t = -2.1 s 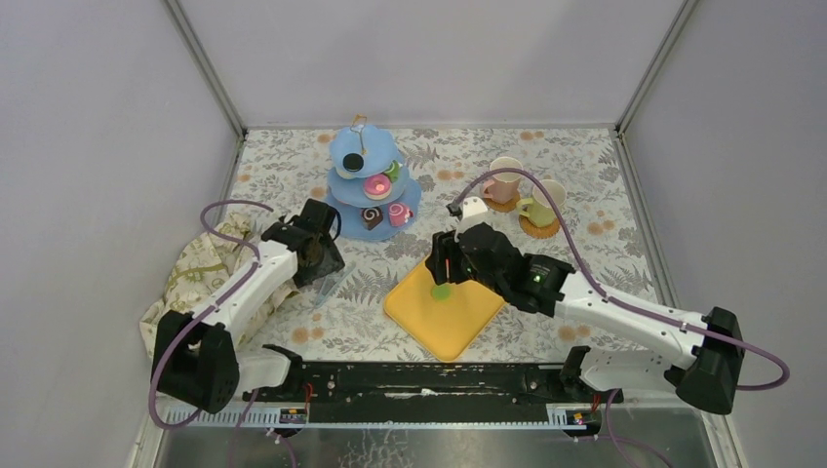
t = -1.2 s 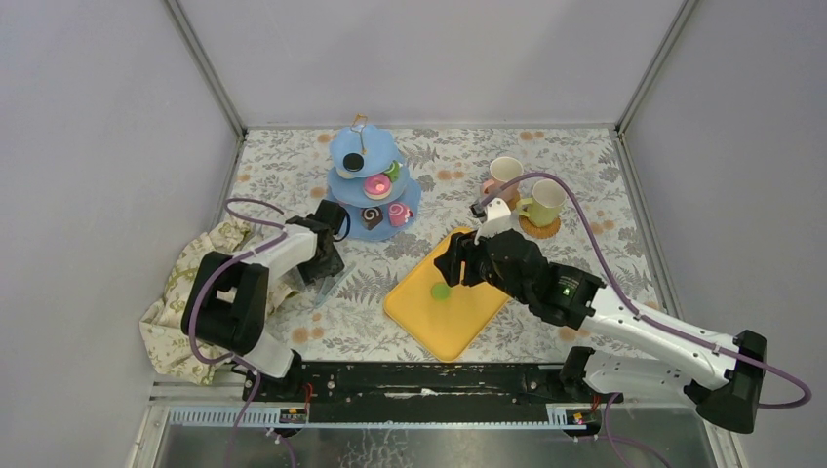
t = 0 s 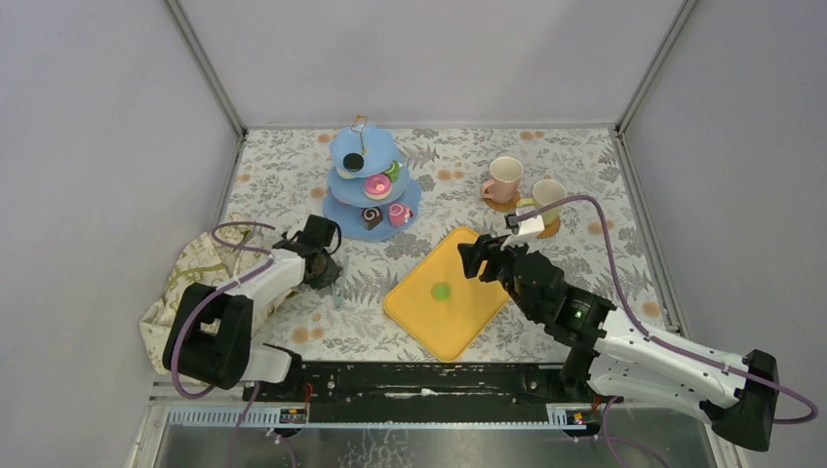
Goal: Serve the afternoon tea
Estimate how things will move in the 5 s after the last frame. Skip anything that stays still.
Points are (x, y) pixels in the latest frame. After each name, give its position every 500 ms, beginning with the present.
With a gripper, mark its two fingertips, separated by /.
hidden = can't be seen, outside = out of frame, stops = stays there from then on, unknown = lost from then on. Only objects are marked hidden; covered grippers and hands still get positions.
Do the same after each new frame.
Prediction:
light blue tongs: (339, 283) (350, 281) (363, 274) (374, 277) hidden hidden hidden hidden hidden hidden hidden
robot's left gripper: (330, 282)/(332, 280) (340, 281)/(341, 280) (356, 280)/(357, 279) (373, 273)/(374, 272) (378, 274)/(379, 273) (380, 277)/(380, 276) (381, 279)/(381, 278) (377, 279)/(379, 277) (369, 274)/(382, 259) (366, 268)/(379, 253) (365, 269)/(378, 255)
robot's right gripper: (459, 244)/(483, 240) (431, 258)/(466, 243) (410, 287)/(439, 265) (391, 311)/(416, 284) (381, 309)/(404, 281) (378, 302)/(399, 278) (384, 289)/(396, 276) (386, 287)/(391, 281) (398, 292)/(403, 286) (432, 298)/(439, 293) (454, 320)/(461, 317)

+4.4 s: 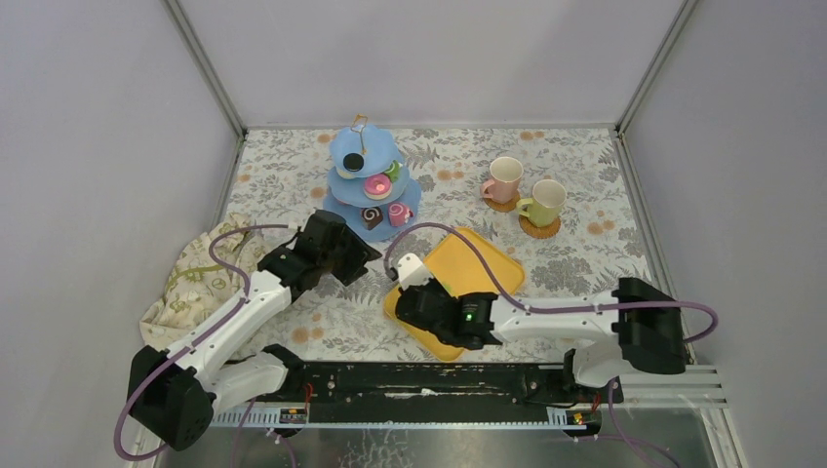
robot's right gripper: (421, 294)/(427, 289) (451, 315)/(458, 311) (455, 329)/(465, 325) (453, 334)/(470, 328) (453, 335)/(472, 327) (453, 335)/(468, 329) (452, 333)/(464, 328) (451, 328)/(463, 323) (448, 323)/(460, 318) stops

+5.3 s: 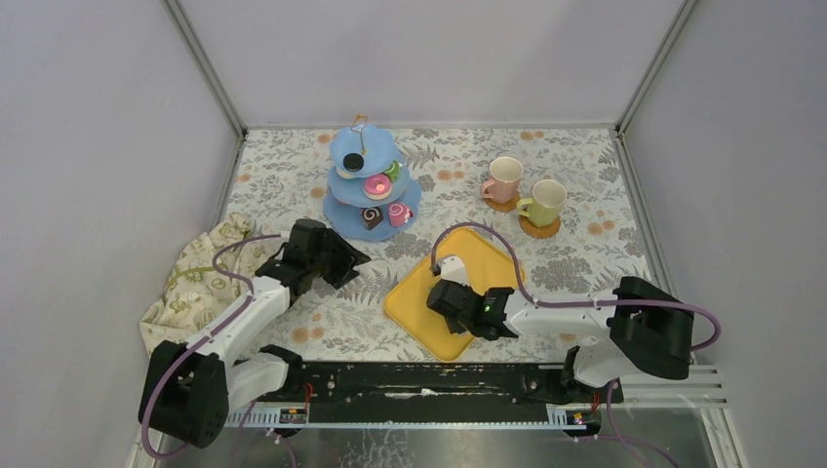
robot's right gripper: (449, 318)/(458, 314) (439, 307)/(448, 303) (417, 268)/(426, 264) (395, 202)/(404, 198) (386, 175)/(395, 172) (386, 175)/(395, 172) (385, 174)/(398, 170) (386, 174)/(398, 169) (385, 173)/(398, 168) (386, 164)/(399, 160) (389, 167)/(401, 164)

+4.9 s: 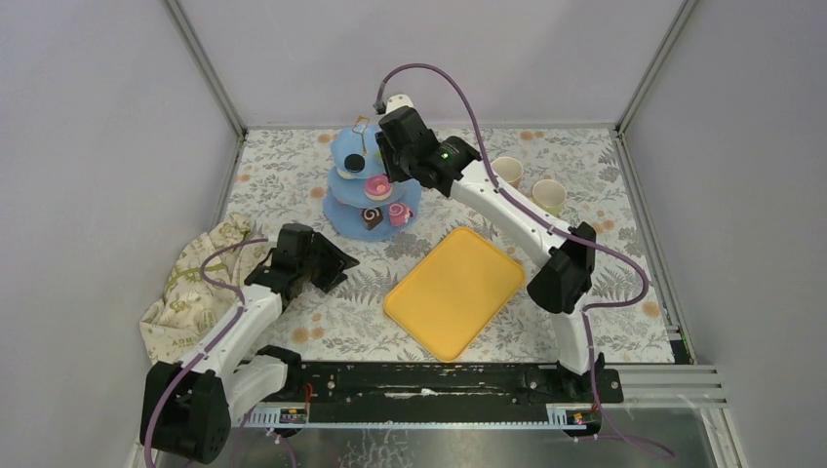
green macaron: hidden (392, 167) (385, 167) hidden (377, 150) stops
robot's left gripper: (347, 276)/(358, 261) (339, 270)/(350, 255) (336, 273)/(347, 258) (337, 276)/(349, 262) (337, 270)/(349, 257) (337, 270)/(349, 256) (336, 268)/(348, 254) (333, 265)/(345, 252) (330, 267)/(342, 253) (329, 276)/(341, 262) (330, 278)/(342, 264)
robot's right gripper: (389, 168)/(400, 164) (396, 166)/(408, 162) (394, 167)/(403, 163) (383, 157)/(392, 154) (386, 164)/(398, 159) (386, 163)/(398, 158) (390, 157)/(402, 152) (410, 168)/(422, 163) (456, 246)/(467, 242) (461, 290)/(474, 287) (456, 303)/(478, 299)

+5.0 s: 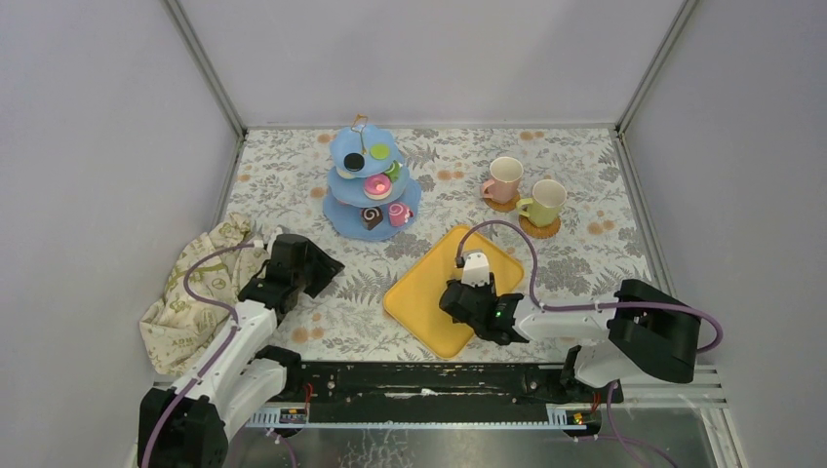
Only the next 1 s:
robot's left gripper: (330, 278)/(342, 265) (314, 244)/(327, 229) (266, 204)/(284, 187)
robot's right gripper: (456, 303)/(478, 299) (441, 267)/(475, 261) (562, 180)/(605, 197)

